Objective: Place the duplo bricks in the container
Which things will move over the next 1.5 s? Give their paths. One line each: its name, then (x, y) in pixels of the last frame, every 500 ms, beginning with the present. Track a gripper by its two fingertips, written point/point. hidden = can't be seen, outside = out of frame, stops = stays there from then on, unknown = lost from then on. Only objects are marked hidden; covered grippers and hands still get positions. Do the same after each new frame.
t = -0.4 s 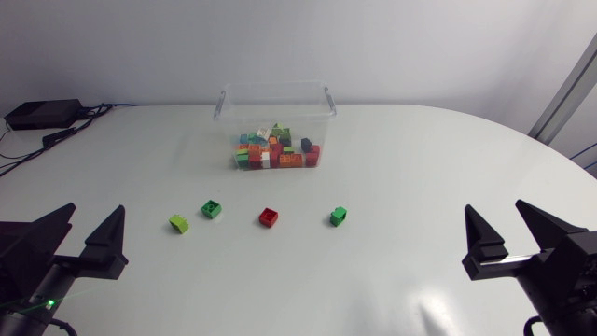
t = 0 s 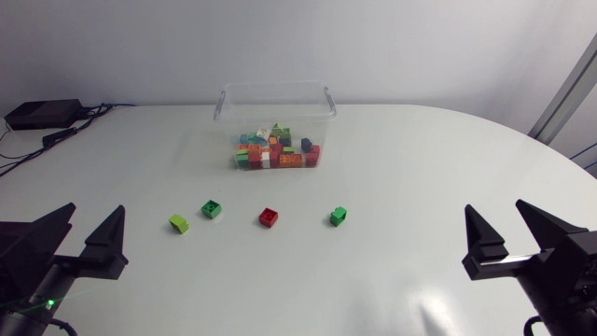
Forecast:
robot's left gripper: (79, 207)/(131, 211) (72, 156)/(125, 160) (127, 179)/(168, 185) (152, 196)/(182, 213)
robot's right gripper: (459, 210)/(512, 205) (465, 168)/(520, 162) (426, 162)/(470, 158) (403, 170)/(441, 164)

